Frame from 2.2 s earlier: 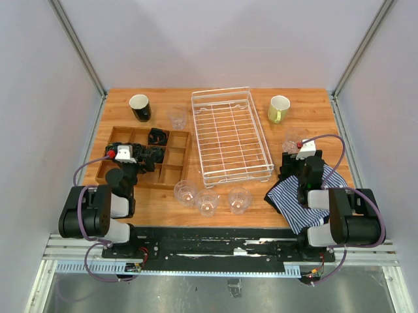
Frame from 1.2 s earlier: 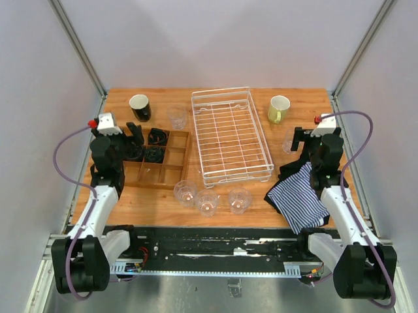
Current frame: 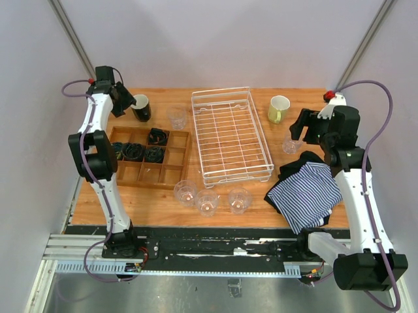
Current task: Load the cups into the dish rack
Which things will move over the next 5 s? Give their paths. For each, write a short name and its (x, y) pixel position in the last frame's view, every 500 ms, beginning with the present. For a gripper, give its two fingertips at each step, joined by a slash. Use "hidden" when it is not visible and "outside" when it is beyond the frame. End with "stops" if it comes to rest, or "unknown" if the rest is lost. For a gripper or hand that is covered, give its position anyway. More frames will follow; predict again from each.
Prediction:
black mug: (140, 108) (140, 108) (143, 107) (151, 98) (178, 96) (193, 93) (199, 94) (199, 96) (199, 98) (202, 100) (206, 97)
robot's left gripper: (125, 113)/(135, 104) (130, 109)/(136, 103) (134, 110)/(134, 110) (141, 106)/(141, 105) (169, 97)/(169, 97) (187, 95)/(187, 95) (190, 96)/(190, 96) (191, 100)/(191, 100) (191, 103)/(191, 101) (168, 117)/(175, 106) (164, 133)/(174, 121)
robot's right gripper: (291, 127)/(311, 129) (292, 123)/(313, 125) (292, 121)/(312, 123) (275, 117)/(290, 118) (227, 118)/(234, 121) (202, 111)/(205, 116) (193, 110)/(194, 114) (189, 109)/(189, 112) (188, 113)/(188, 114) (204, 106)/(206, 107) (212, 107)/(215, 106)

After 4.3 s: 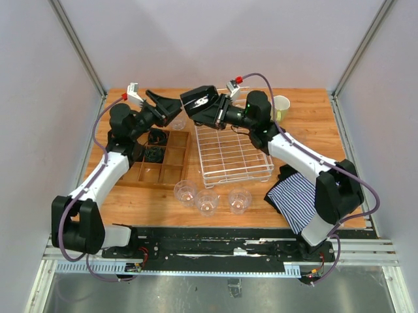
black mug: (200, 101) (204, 98) (209, 95) (211, 95) (208, 105) (205, 109) (205, 108) stops
robot's left gripper: (181, 109)/(184, 101) (166, 127)/(176, 115) (161, 136)/(172, 124) (159, 137)/(171, 126) (159, 140)/(171, 128) (155, 139)/(168, 128) (153, 141)/(167, 130) (154, 141)/(167, 130) (151, 141)/(165, 130) (164, 139)/(177, 132) (172, 138)/(183, 132)
robot's right gripper: (193, 116)/(194, 117) (207, 104)/(210, 104) (213, 103)/(215, 102) (217, 108)/(220, 107) (215, 119)/(217, 117) (210, 122)/(213, 120) (207, 117)/(216, 111) (207, 115)/(218, 109) (212, 108)/(225, 101) (275, 91)/(289, 93) (283, 104)/(296, 106)

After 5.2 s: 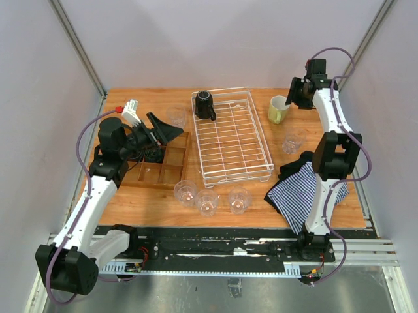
yellow-green mug: (278, 109) (278, 109) (277, 108) (275, 103) (252, 92) (241, 101) (234, 108) (234, 106) (233, 104) (231, 106) (227, 106)
robot's left gripper: (171, 135)/(182, 130) (171, 136)/(182, 130) (173, 138)/(184, 132) (192, 141)/(197, 135) (220, 134)/(222, 127) (240, 133)/(239, 128) (241, 127)/(238, 122) (243, 125)/(240, 119) (242, 121)/(242, 121) (242, 122)/(242, 121) (225, 120)/(227, 118)
robot's right gripper: (287, 104)/(298, 108) (285, 106)/(294, 110) (286, 110)/(287, 110) (288, 96)/(289, 97) (261, 92)/(262, 92) (243, 103)/(243, 103) (243, 107)/(243, 108) (241, 106)/(241, 106) (241, 105)/(241, 105) (240, 112)/(245, 114) (266, 120)/(277, 124)

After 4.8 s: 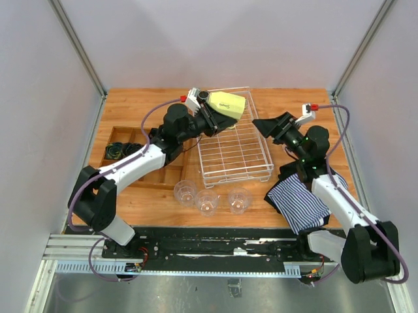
yellow-green mug: (227, 106) hidden hidden hidden hidden hidden hidden (206, 122) stops
robot's left gripper: (235, 121)/(236, 120) (218, 116)/(221, 114) (211, 132)/(213, 130) (213, 137)/(215, 135) (212, 133)/(214, 131) (210, 134)/(217, 129) (205, 135)/(214, 128) (191, 120)/(203, 111) (153, 126)/(167, 115) (143, 127)/(156, 115) (143, 127)/(157, 116)
robot's right gripper: (254, 120)/(263, 124) (267, 124)/(279, 129) (270, 124)/(282, 128) (272, 124)/(284, 128) (271, 125)/(283, 129) (270, 126)/(282, 130) (258, 128)/(271, 129) (230, 134)/(244, 131) (217, 135)/(221, 134) (212, 136)/(215, 136) (211, 137)/(214, 136)

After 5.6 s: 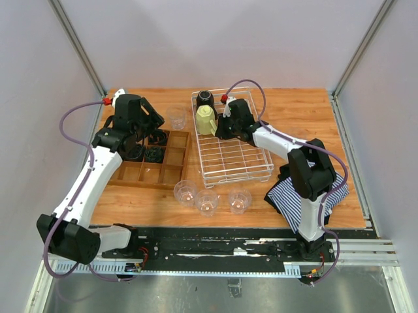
clear plastic cup: (177, 118) (177, 118) (177, 118) (177, 118) (176, 118) (178, 112) (189, 105) (196, 109) (198, 107) stops
robot's left gripper: (148, 128)/(161, 117) (146, 116)/(157, 108) (157, 116)/(167, 112) (161, 117)/(171, 113) (168, 118)/(168, 118) (163, 111)/(163, 111) (178, 112)/(178, 112) (188, 116)/(188, 116) stops
robot's right gripper: (216, 134)/(218, 134) (221, 131)/(229, 129) (240, 121)/(253, 119) (246, 122)/(260, 120) (248, 123)/(262, 121) (236, 122)/(253, 118) (226, 115)/(231, 120) (223, 105)/(220, 115) (216, 103)/(213, 113) (210, 101)/(207, 111) (208, 104)/(205, 111)

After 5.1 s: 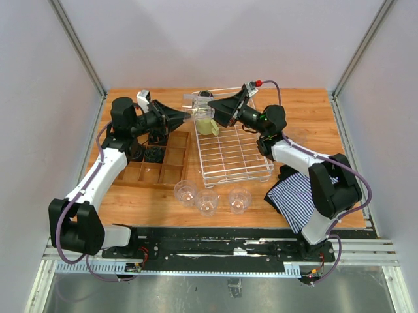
clear plastic cup: (199, 107) (207, 102) (218, 100) (229, 103) (238, 107) (238, 113) stops
robot's left gripper: (190, 117)/(190, 115) (179, 125)/(182, 116) (172, 131)/(176, 122) (169, 130)/(174, 121) (169, 131)/(174, 122) (169, 130)/(174, 121) (169, 130)/(174, 121) (169, 131)/(174, 122) (169, 133)/(174, 124) (168, 134)/(173, 125) (163, 136)/(168, 127)
robot's right gripper: (208, 104)/(205, 111) (217, 96)/(218, 103) (222, 95)/(232, 98) (228, 96)/(242, 97) (233, 102)/(247, 101) (234, 111)/(247, 108) (232, 115)/(245, 111) (229, 114)/(246, 108) (238, 111)/(247, 108) (248, 121)/(248, 121) (244, 123)/(245, 123)

